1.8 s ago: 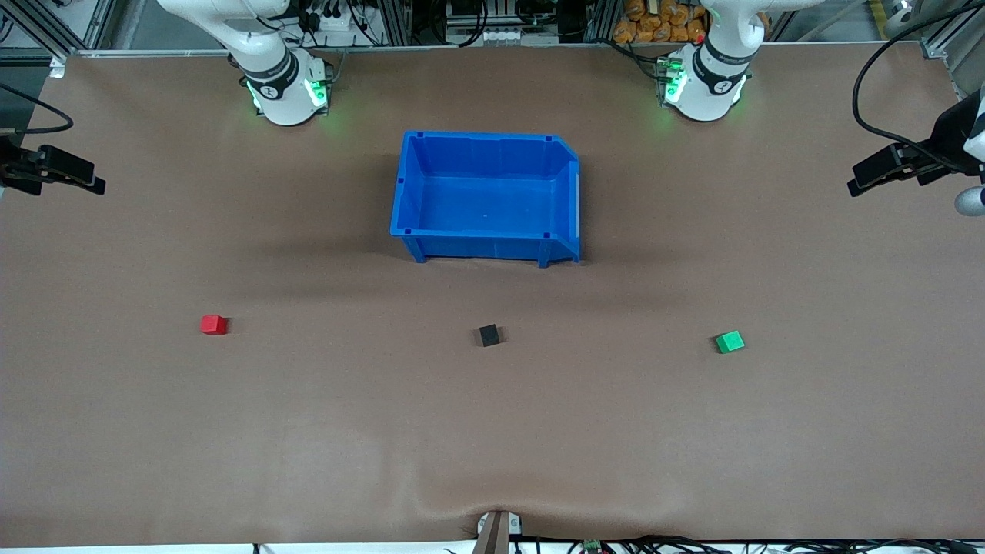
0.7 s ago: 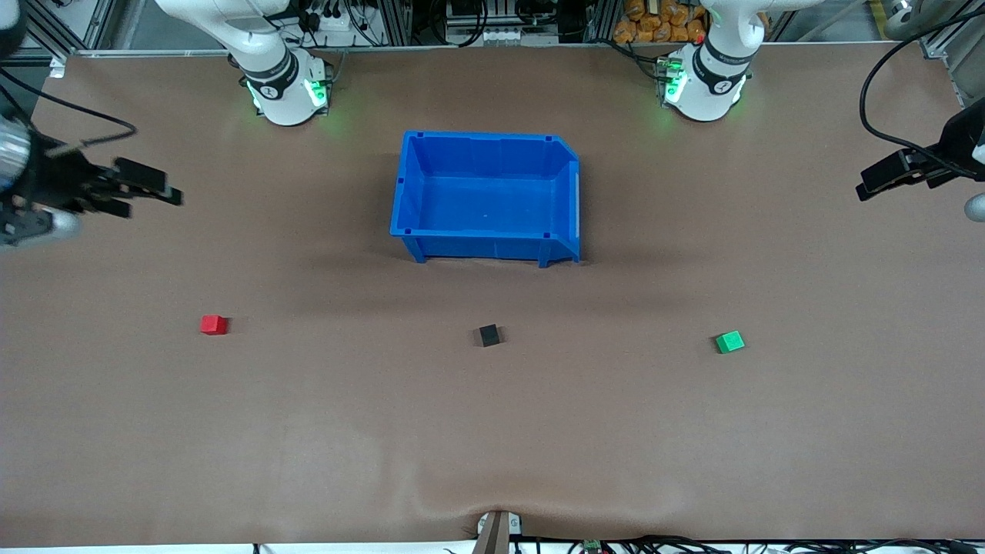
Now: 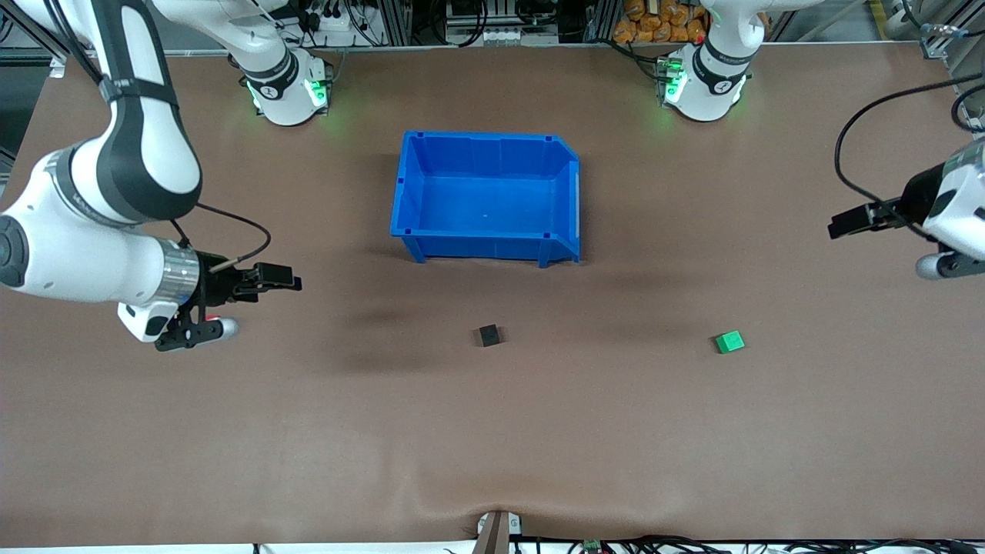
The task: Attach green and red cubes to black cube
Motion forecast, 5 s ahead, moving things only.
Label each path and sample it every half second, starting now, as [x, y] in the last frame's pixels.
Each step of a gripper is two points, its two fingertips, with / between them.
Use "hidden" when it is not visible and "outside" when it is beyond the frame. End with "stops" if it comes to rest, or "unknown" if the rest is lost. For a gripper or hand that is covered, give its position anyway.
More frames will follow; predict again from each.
red cube: [214, 325] [214, 325] [214, 325] [214, 325] [214, 325] [214, 325] [214, 325] [214, 325] [212, 330] [221, 348] [264, 360]
robot's left gripper: [837, 235]/[897, 225] [802, 285]/[855, 277] [769, 303]/[817, 293] [748, 314]/[791, 305] [740, 325]/[782, 316] [734, 333]/[775, 324] [729, 345]/[768, 337] [725, 349]/[758, 341] [725, 356]/[756, 349] stops
robot's right gripper: [260, 295]/[300, 283] [240, 310]/[277, 301] [193, 328]/[235, 320] [184, 327]/[225, 322] [185, 328]/[226, 322] [184, 322]/[225, 316] [185, 322]/[225, 317] [197, 324]/[229, 320] [204, 329]/[221, 324] [208, 354]/[222, 340] [250, 373]/[258, 355]

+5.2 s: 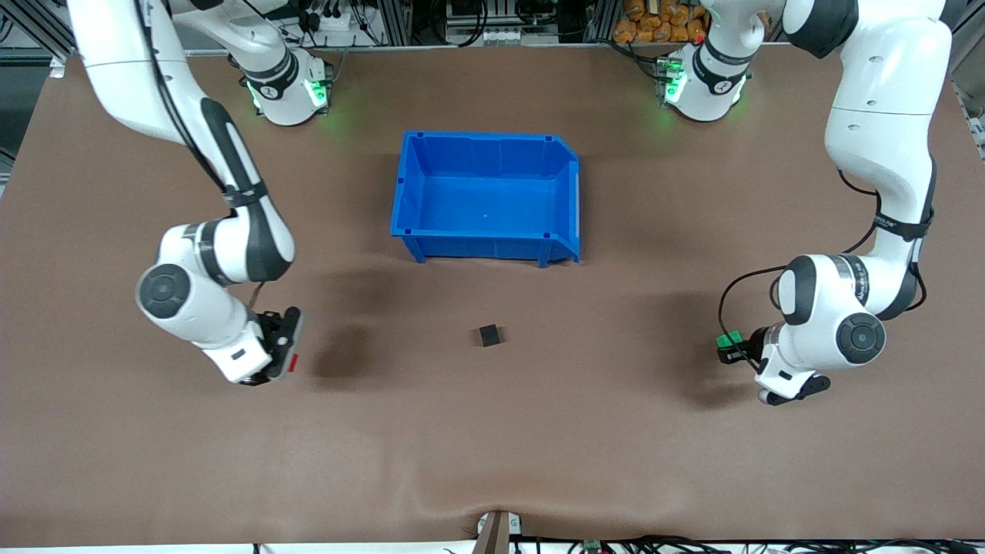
red cube: [288, 362] hidden hidden hidden hidden hidden hidden [469, 332] stops
green cube: [729, 342] [729, 342] [729, 342] [733, 345] [714, 347] [696, 350] [659, 350] [604, 349] [550, 350] [519, 345] [511, 340]
robot's left gripper: [726, 354]/[748, 347] [727, 352]/[745, 346] [728, 352]/[743, 347] [732, 357]/[747, 350] [724, 357]/[739, 349] [704, 358]/[716, 347] [667, 357]/[677, 342] [603, 359]/[609, 342] [551, 358]/[554, 341] [521, 352]/[523, 335] [510, 346]/[511, 329]
robot's right gripper: [279, 370]/[285, 352] [364, 362]/[368, 344] [432, 353]/[434, 336] [456, 351]/[457, 334] [468, 342]/[469, 325] [465, 354]/[468, 316] [411, 362]/[427, 320] [276, 382]/[319, 348] [134, 315]/[193, 300] [56, 249]/[114, 242] [60, 195]/[118, 194]

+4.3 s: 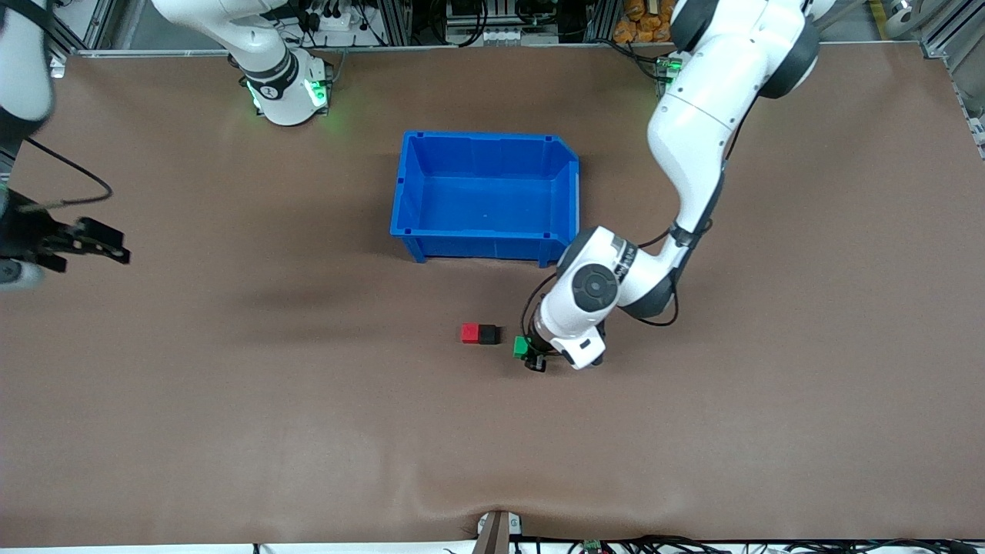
green cube: [522, 346] [513, 342] [505, 337] [499, 334] stops
robot's left gripper: [529, 353]/[530, 336] [513, 348]/[515, 331] [507, 343]/[508, 326] [506, 340]/[506, 323] [509, 341]/[509, 314] [536, 351]/[543, 307] [625, 346]/[647, 300] [713, 304]/[747, 261] [802, 244]/[850, 212] [850, 219]/[902, 194] [866, 201]/[921, 178]
robot's right gripper: [69, 267]/[127, 259] [69, 213]/[127, 210] [54, 172]/[112, 173] [53, 170]/[110, 171] [41, 170]/[102, 170] [37, 186]/[100, 187] [50, 172]/[111, 174] [48, 182]/[109, 184] [59, 187]/[120, 188] stops

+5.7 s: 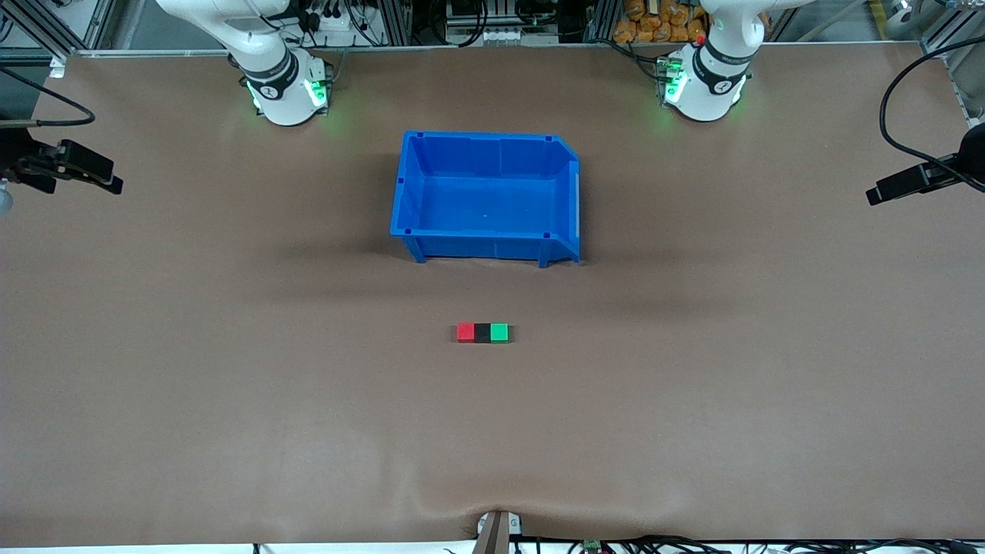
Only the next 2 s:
robot's left gripper: [876, 201]/[934, 186] [870, 193]/[928, 178] [860, 194]/[918, 180] [853, 213]/[912, 200] [847, 213]/[909, 202]

